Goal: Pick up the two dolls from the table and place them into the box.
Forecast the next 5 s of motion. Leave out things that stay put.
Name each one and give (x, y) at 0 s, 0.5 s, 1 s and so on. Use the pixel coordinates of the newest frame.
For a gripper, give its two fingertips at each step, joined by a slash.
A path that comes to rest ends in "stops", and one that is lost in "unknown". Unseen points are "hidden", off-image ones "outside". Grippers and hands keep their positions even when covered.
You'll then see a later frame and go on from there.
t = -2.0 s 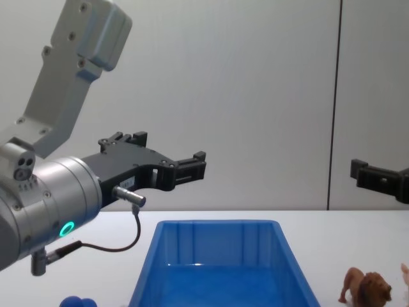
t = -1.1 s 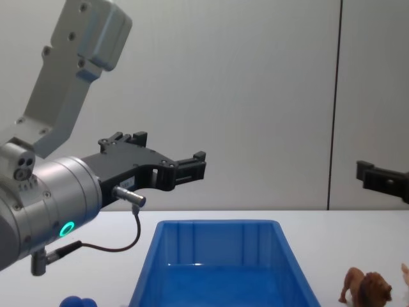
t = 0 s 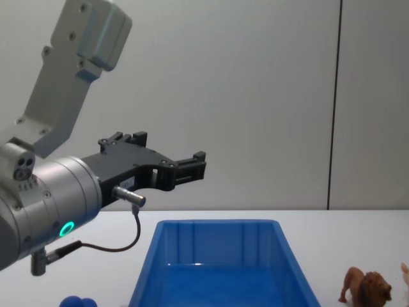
pink toy pig: (407, 281) (407, 281) (404, 281) (400, 241) (372, 192) (312, 212) (243, 278) (192, 296) stops
right gripper: outside (407, 295)/(408, 275) outside (400, 235)/(408, 224) (367, 203)/(380, 195) (309, 189)/(328, 181) (247, 201)/(273, 192) (258, 204)/(296, 191) (300, 212)/(343, 198) (333, 257)/(377, 243) (347, 292)/(383, 279)

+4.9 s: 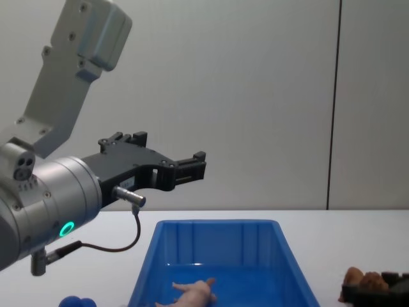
brown toy lion: (366, 290) (363, 288) (362, 250) (325, 198) (271, 262) (246, 299) (242, 304) stops
left gripper: (142, 137)/(201, 157) (142, 137)/(201, 157) (142, 137)/(201, 157) (142, 137)/(201, 157) (142, 137)/(201, 157) (142, 137)/(201, 157) (142, 137)/(201, 157) (136, 137)/(194, 160) (77, 172)/(134, 199) (35, 226)/(91, 254) (31, 268)/(86, 295)
right gripper: (345, 293)/(384, 279) (353, 289)/(380, 279) (354, 250)/(380, 242) (318, 196)/(344, 188) (265, 194)/(294, 185) (262, 206)/(303, 193) (313, 210)/(356, 196) (341, 210)/(383, 194) (349, 210)/(390, 193) (352, 210)/(393, 193) (353, 210)/(395, 193)

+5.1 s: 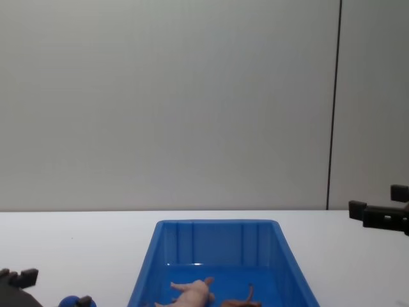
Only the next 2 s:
blue rounded toy: (77, 305) (77, 305) (75, 302) (94, 266) (127, 210)
left gripper: (31, 275)/(86, 302) (49, 290)/(98, 306) (56, 297)/(98, 306) (77, 262)/(113, 272) (110, 204)/(143, 214)

